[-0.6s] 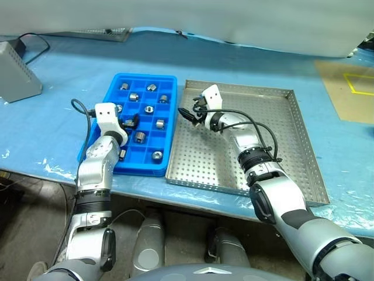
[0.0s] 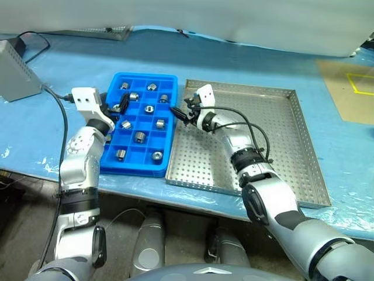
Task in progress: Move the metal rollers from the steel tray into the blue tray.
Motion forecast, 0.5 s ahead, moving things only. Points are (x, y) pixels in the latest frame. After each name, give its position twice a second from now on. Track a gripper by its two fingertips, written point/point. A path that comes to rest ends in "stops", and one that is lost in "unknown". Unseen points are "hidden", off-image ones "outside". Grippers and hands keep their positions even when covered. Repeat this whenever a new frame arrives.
left gripper: (105, 94)/(127, 93) (95, 107)/(122, 108)
right gripper: (170, 108)/(186, 100) (153, 110)/(168, 101)

